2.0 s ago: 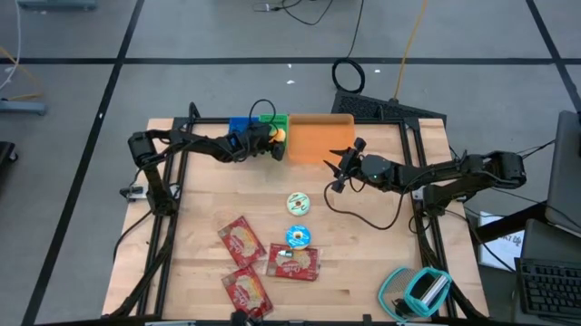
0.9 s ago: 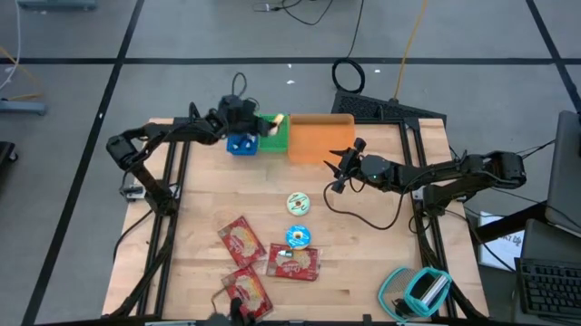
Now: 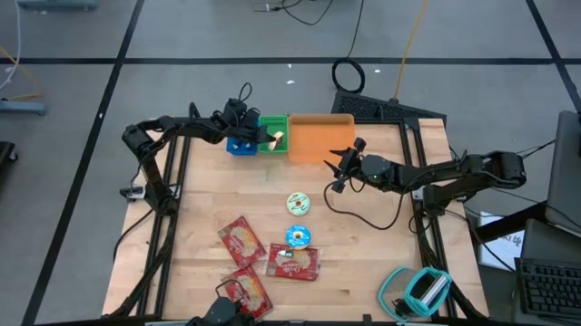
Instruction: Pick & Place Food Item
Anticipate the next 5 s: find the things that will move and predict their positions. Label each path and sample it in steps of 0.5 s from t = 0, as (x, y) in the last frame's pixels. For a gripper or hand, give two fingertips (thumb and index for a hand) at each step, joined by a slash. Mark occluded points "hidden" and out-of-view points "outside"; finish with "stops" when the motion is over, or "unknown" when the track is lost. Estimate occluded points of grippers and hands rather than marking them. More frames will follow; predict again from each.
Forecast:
mint green donut: (298, 204) (298, 204) (298, 204) (298, 204) (298, 204) (298, 204) (298, 204) (297, 203) (295, 199) (293, 188) (295, 177)
robot's left gripper: (275, 140)/(275, 140) (271, 135)/(272, 135) (266, 129)/(271, 128) (266, 127)/(271, 127) (265, 117)/(269, 118) (240, 128)/(247, 132) (251, 141)/(258, 147) (258, 146)/(265, 152) (261, 148)/(268, 154) (276, 157)/(281, 163) (289, 163)/(292, 170)
robot's right gripper: (324, 159)/(328, 151) (324, 159)/(328, 151) (324, 159)/(328, 151) (324, 159)/(328, 151) (324, 159)/(328, 151) (314, 179)/(316, 170) (302, 203)/(303, 192) (300, 204)/(305, 192) (301, 205)/(302, 199) (298, 186)/(298, 184) (299, 170)/(300, 168)

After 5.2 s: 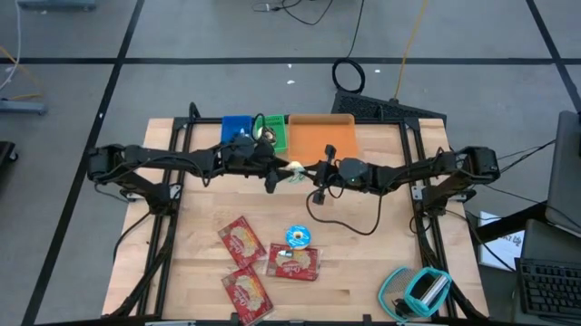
mint green donut: (295, 172) (292, 167) (288, 158) (280, 144) (274, 133) stops
robot's left gripper: (291, 164)/(294, 173) (291, 161)/(295, 169) (285, 142)/(285, 143) (270, 124)/(271, 124) (273, 130)/(274, 130) (269, 131)/(276, 132) (271, 134)/(280, 135) (265, 127)/(275, 129) (284, 155)/(289, 163) (288, 171)/(293, 180) (286, 170)/(292, 180)
robot's right gripper: (299, 169)/(299, 168) (298, 169)/(299, 167) (303, 172)/(306, 163) (307, 169)/(311, 158) (307, 169)/(311, 158) (307, 170)/(311, 159) (307, 170)/(312, 159) (308, 171)/(312, 160) (305, 192)/(306, 180) (303, 230)/(305, 219) (299, 240)/(301, 231)

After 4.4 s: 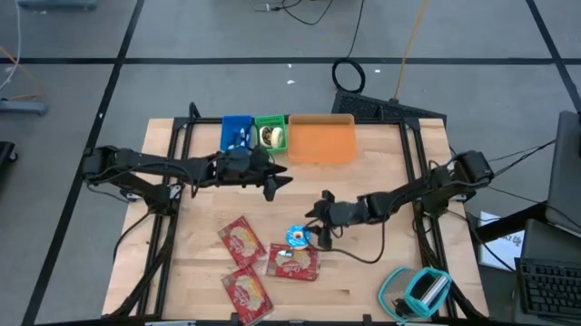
blue frosted donut: (298, 236) (298, 237) (299, 238) (299, 220) (298, 206) (297, 198) (292, 176) (284, 145) (275, 128) (266, 111) (270, 115)
white trash can: hidden hidden hidden hidden hidden (123, 4) (131, 14) (143, 31) (146, 33) stops
robot's left gripper: (287, 169)/(293, 178) (287, 172)/(292, 182) (285, 167)/(292, 177) (285, 168)/(292, 177) (288, 179)/(293, 187) (296, 186)/(301, 194) (297, 181)/(298, 183) (284, 142)/(285, 144) (259, 108)/(259, 109) (266, 110)/(266, 110) (271, 113)/(271, 114)
robot's right gripper: (302, 228)/(304, 216) (299, 238)/(301, 229) (300, 237)/(301, 231) (299, 224)/(299, 223) (304, 194)/(304, 193) (301, 191)/(301, 190) (301, 191)/(301, 189) (300, 198)/(303, 187) (300, 182)/(302, 172) stops

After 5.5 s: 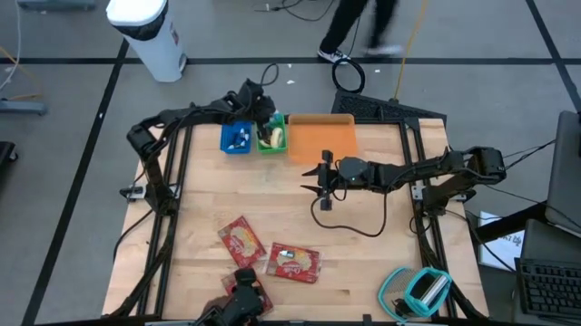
human hand: outside (221, 312)/(231, 297) (223, 313)/(233, 298) (224, 314)/(233, 296) (225, 315)/(231, 294) (226, 316)/(228, 294) (226, 315)/(230, 294) (226, 315)/(233, 293) (227, 316)/(234, 297) (227, 319)/(232, 305) (226, 323)/(230, 312)

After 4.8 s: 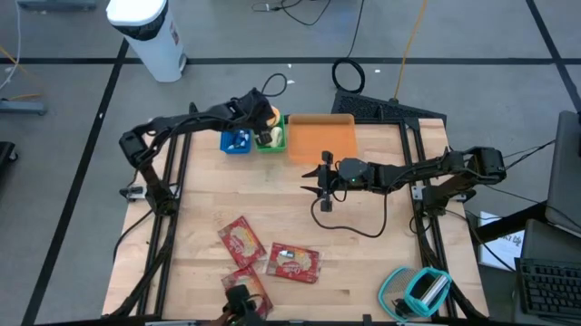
human hand: (226, 323)/(230, 312) outside outside outside outside (227, 319)/(233, 303) (230, 320)/(237, 304) (234, 321)/(241, 304) (236, 322)/(243, 304) (235, 323)/(241, 305) (232, 323)/(237, 305)
robot's left gripper: (264, 118)/(266, 122) (262, 98)/(265, 101) (258, 107)/(268, 114) (262, 111)/(270, 117) (270, 115)/(270, 115) (267, 112)/(267, 112) (268, 112)/(268, 112) (269, 116)/(269, 117) (270, 115)/(271, 123) stops

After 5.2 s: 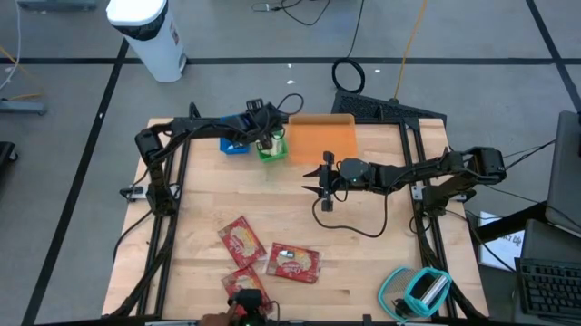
chocolate donut: (266, 145) (266, 146) hidden hidden (272, 157) (271, 158) (271, 160) (270, 160) (270, 160) (269, 157) (269, 153)
mint green donut: (276, 145) (275, 146) (276, 149) (277, 150) (284, 158) (283, 159) (281, 160) (281, 160) (281, 160) (280, 158) (279, 154)
green basket: (270, 141) (270, 142) (271, 146) (271, 147) (276, 154) (275, 156) (274, 158) (274, 158) (274, 158) (274, 156) (274, 152)
human hand: (230, 322)/(235, 303) (230, 321)/(239, 304) (235, 324)/(244, 312) outside outside outside outside outside outside outside outside
robot's left gripper: (264, 114)/(267, 125) (265, 115)/(265, 126) (270, 120)/(270, 131) (274, 124)/(273, 136) (280, 140)/(280, 151) (277, 137)/(277, 148) (278, 133)/(278, 145) (276, 128)/(277, 140) (278, 123)/(278, 135) (272, 129)/(272, 142) (272, 130)/(272, 143)
robot's right gripper: (302, 185)/(302, 176) (302, 185)/(302, 176) (302, 185)/(302, 176) (302, 185)/(302, 176) (302, 185)/(302, 176) (302, 185)/(302, 176) (301, 184)/(302, 175) (302, 192)/(301, 183) (285, 201)/(284, 193) (271, 187)/(271, 179) (266, 170)/(267, 163)

